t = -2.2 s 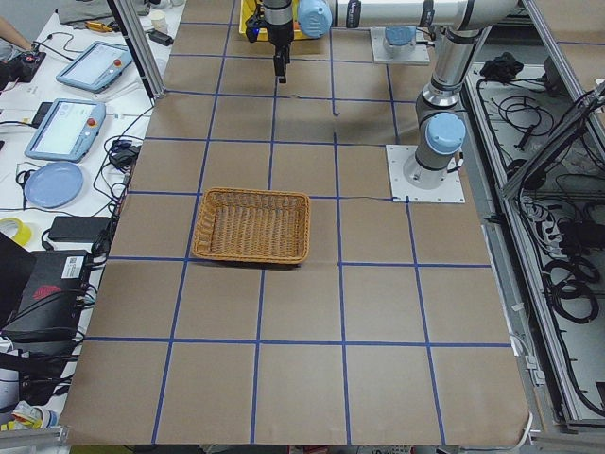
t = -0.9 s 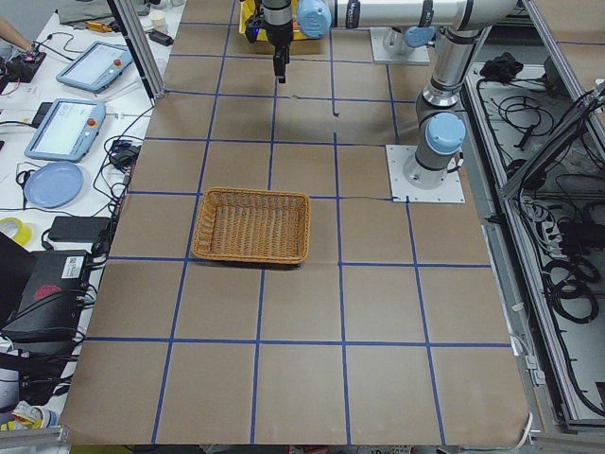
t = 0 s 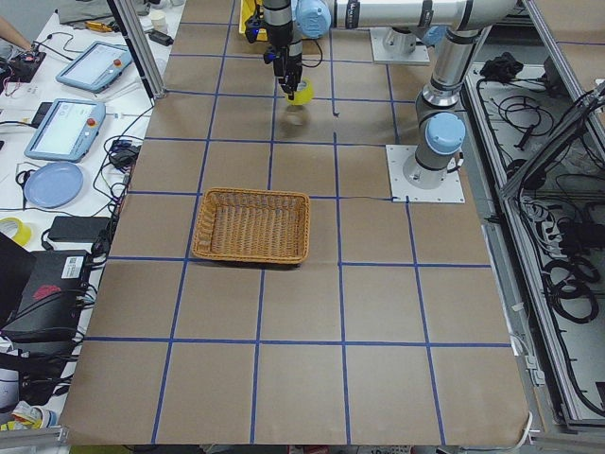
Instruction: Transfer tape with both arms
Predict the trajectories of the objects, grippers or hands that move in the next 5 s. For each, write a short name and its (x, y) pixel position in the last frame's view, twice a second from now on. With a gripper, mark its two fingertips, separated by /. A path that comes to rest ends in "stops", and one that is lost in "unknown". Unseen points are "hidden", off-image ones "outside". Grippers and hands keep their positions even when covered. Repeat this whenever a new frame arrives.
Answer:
yellow tape roll: (300, 92) (306, 106) (305, 110) (305, 110) (305, 110) (305, 110) (305, 111) (295, 111) (284, 111) (278, 135) (278, 172)
left gripper: (282, 84)/(278, 77) (282, 84)/(278, 77) (285, 86)/(281, 79) (291, 88)/(287, 82) (294, 97)/(291, 90) (295, 110)/(293, 103) (295, 123)/(295, 115) (288, 126)/(287, 118) (280, 126)/(279, 121) (275, 151)/(273, 146) (273, 190)/(273, 185)
right gripper: (290, 99)/(294, 95) (296, 110)/(300, 104) (292, 95)/(298, 89) (288, 69)/(294, 64) outside outside outside outside outside outside outside

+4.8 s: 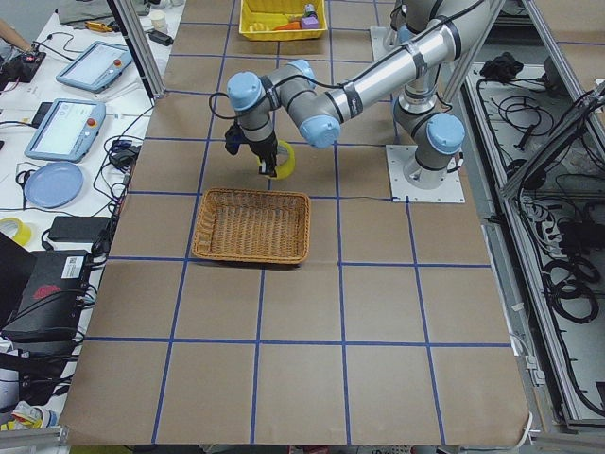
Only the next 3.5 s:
yellow tape roll: (277, 160) (280, 192) (274, 217) (264, 229) stops
left gripper: (272, 178)/(271, 172) (275, 210)/(275, 205) (269, 235)/(269, 229) (254, 236)/(257, 229) (239, 209)/(242, 200) (243, 173)/(245, 164) (257, 131)/(258, 123) (272, 89)/(271, 82)

